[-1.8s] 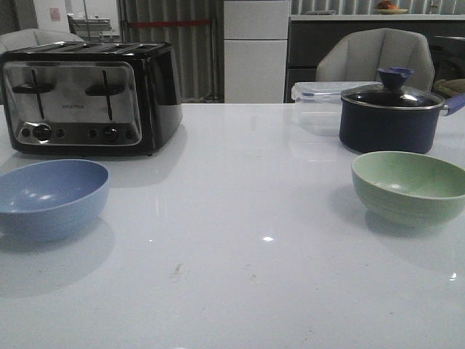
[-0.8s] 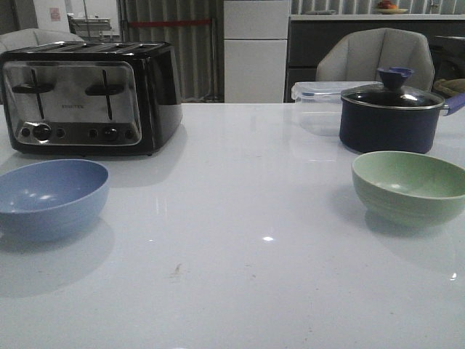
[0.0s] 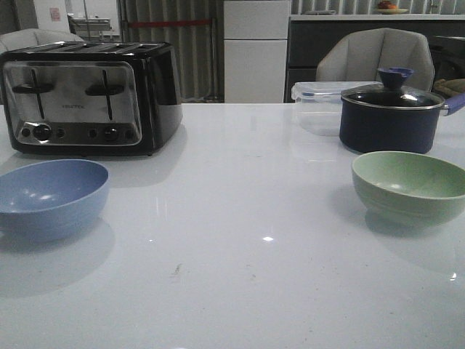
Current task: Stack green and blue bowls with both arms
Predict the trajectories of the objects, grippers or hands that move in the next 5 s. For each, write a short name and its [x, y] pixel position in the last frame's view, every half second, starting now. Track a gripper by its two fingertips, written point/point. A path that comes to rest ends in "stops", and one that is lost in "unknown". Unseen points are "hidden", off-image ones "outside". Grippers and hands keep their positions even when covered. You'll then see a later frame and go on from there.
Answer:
green bowl: [411, 188] [411, 188] [411, 188] [411, 188] [411, 188] [406, 186] [356, 159] [268, 191] [230, 223] [229, 227] [228, 231]
robot's right gripper: outside outside outside outside [458, 175]/outside [446, 193]/outside [424, 146]/[440, 146] [289, 176]/[303, 173] [261, 218]/[285, 214] [263, 140]/[299, 136] [411, 117]/[449, 106]

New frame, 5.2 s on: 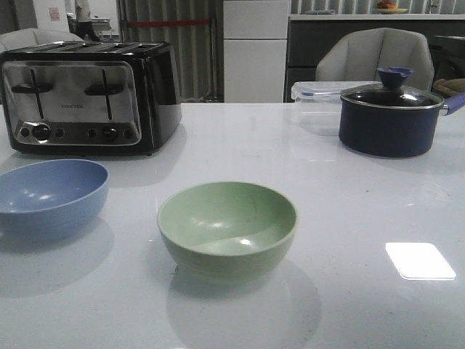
blue bowl: [49, 200] [49, 200] [49, 200] [49, 200] [51, 201] [109, 136] [204, 140] [229, 200] [230, 206] [231, 212] [231, 214]
robot's left gripper: outside outside outside/[6, 169] outside/[29, 204] [4, 203]/[15, 205] [47, 101]/[57, 103] [171, 122]/[181, 123] [185, 200]/[199, 204] [169, 95]/[203, 101] outside outside

